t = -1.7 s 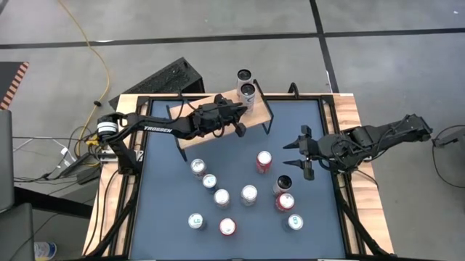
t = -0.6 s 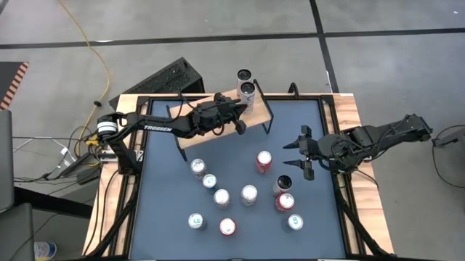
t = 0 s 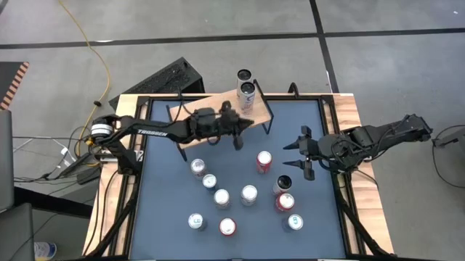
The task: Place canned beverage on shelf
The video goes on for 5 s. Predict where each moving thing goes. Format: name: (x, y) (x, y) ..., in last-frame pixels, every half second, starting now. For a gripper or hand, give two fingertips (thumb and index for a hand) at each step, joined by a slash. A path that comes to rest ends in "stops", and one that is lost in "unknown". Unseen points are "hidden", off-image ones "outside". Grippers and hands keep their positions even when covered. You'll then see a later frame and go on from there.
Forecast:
silver can with black lid: (282, 186) (282, 186) (282, 186) (282, 186) (282, 186) (282, 186) (282, 186) (282, 185) (282, 184) (279, 176) (268, 151)
robot's left gripper: (254, 121)/(254, 121) (243, 160)/(243, 167) (262, 156)/(262, 172) (282, 166)/(280, 182) (285, 170)/(284, 189) (286, 172)/(286, 190) (286, 173)/(286, 191) (286, 176)/(286, 190) (286, 176)/(286, 188) (286, 170)/(286, 184) (271, 137)/(275, 151)
robot's right gripper: (283, 163)/(283, 150) (284, 164)/(283, 151) (283, 154)/(285, 141) (295, 146)/(296, 133) (297, 147)/(297, 133) (297, 148)/(297, 134) (296, 150)/(296, 136) (296, 150)/(296, 136) (296, 150)/(296, 136) (298, 148)/(298, 134) (300, 142)/(302, 129)

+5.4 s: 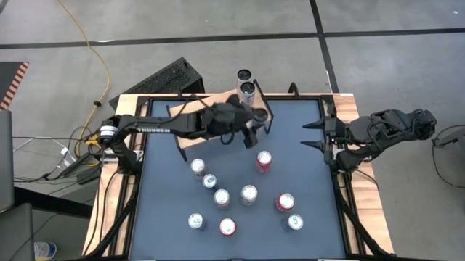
silver can with black lid: (256, 121) (255, 114) (254, 111) (254, 111) (254, 111) (253, 110) (253, 111) (251, 111) stops
robot's left gripper: (259, 109)/(265, 121) (255, 99)/(261, 110) (254, 100)/(260, 110) (254, 100)/(261, 110) (253, 99)/(259, 109) (251, 98)/(259, 110) (252, 97)/(259, 110) (249, 97)/(257, 110) (249, 97)/(256, 110) (244, 97)/(252, 110) (237, 102)/(245, 115)

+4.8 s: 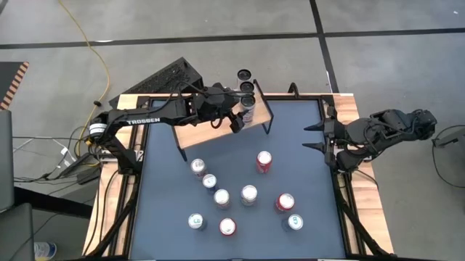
robot's left gripper: (240, 97)/(248, 110) (234, 106)/(242, 119) (239, 113)/(239, 114) (244, 115)/(244, 115) (240, 110)/(240, 110) (241, 103)/(241, 103) (241, 101)/(241, 101) (235, 110)/(235, 110) (221, 141)/(221, 141) (213, 168)/(213, 168) (212, 195)/(212, 195)
robot's right gripper: (302, 144)/(304, 131) (302, 144)/(304, 131) (303, 144)/(304, 131) (303, 145)/(304, 131) (302, 146)/(303, 132) (302, 146)/(303, 132) (302, 146)/(303, 132) (302, 148)/(303, 135) (285, 163)/(284, 149) (264, 181)/(261, 163) (293, 213)/(288, 195)

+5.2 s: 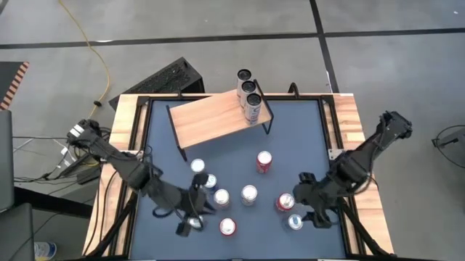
slim blue can: (198, 222) (198, 222) (198, 222) (198, 222) (198, 222) (198, 222) (198, 222) (199, 220) (201, 217) (202, 215) (203, 214)
robot's left gripper: (216, 214)/(216, 215) (198, 226)/(196, 234) (193, 217)/(192, 225) (187, 220)/(187, 228) (186, 215)/(187, 221) (188, 218)/(189, 225) (186, 213)/(187, 229) (191, 215)/(193, 231) (194, 209)/(197, 225) (201, 210)/(201, 226) (209, 209)/(208, 225)
robot's right gripper: (302, 221)/(298, 203) (299, 218)/(297, 199) (295, 214)/(295, 195) (292, 215)/(291, 196) (290, 213)/(290, 195) (290, 212)/(290, 194) (287, 211)/(287, 193) (284, 209)/(286, 191) stops

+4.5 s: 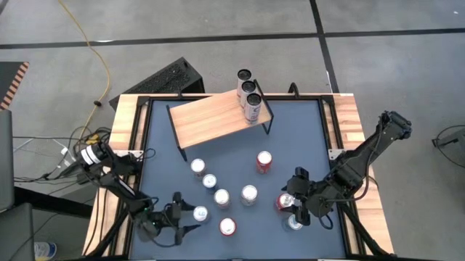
slim blue can: (202, 215) (203, 214) (203, 212) (206, 209) (207, 211) (209, 208) (211, 157) (215, 109) (225, 97) (226, 94) (224, 91)
robot's left gripper: (201, 210)/(201, 226) (209, 209)/(208, 225) (209, 203)/(210, 218) (209, 203)/(211, 214) (209, 204)/(213, 216) (213, 204)/(218, 217) (210, 145)/(216, 158) (216, 95)/(222, 105) (228, 88)/(233, 97) (226, 81)/(231, 91) (226, 82)/(230, 91)
robot's right gripper: (281, 209)/(282, 192) (281, 209)/(282, 192) (281, 209)/(282, 192) (281, 209)/(282, 192) (281, 209)/(282, 192) (281, 209)/(282, 191) (282, 209)/(281, 191) (277, 201)/(277, 183) stops

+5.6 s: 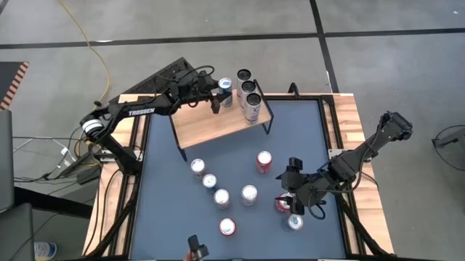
human hand: (193, 254)/(190, 251) (193, 253)/(182, 248) (191, 256)/(182, 253) (189, 257)/(179, 254) outside outside outside outside outside outside outside
robot's left gripper: (227, 85)/(232, 93) (226, 85)/(231, 94) (226, 89)/(232, 100) (221, 90)/(227, 102) (203, 95)/(210, 107) (199, 137)/(200, 154) (198, 160)/(202, 177) (206, 170)/(211, 187) (209, 174)/(215, 190) (210, 174)/(216, 187) (211, 175)/(216, 186)

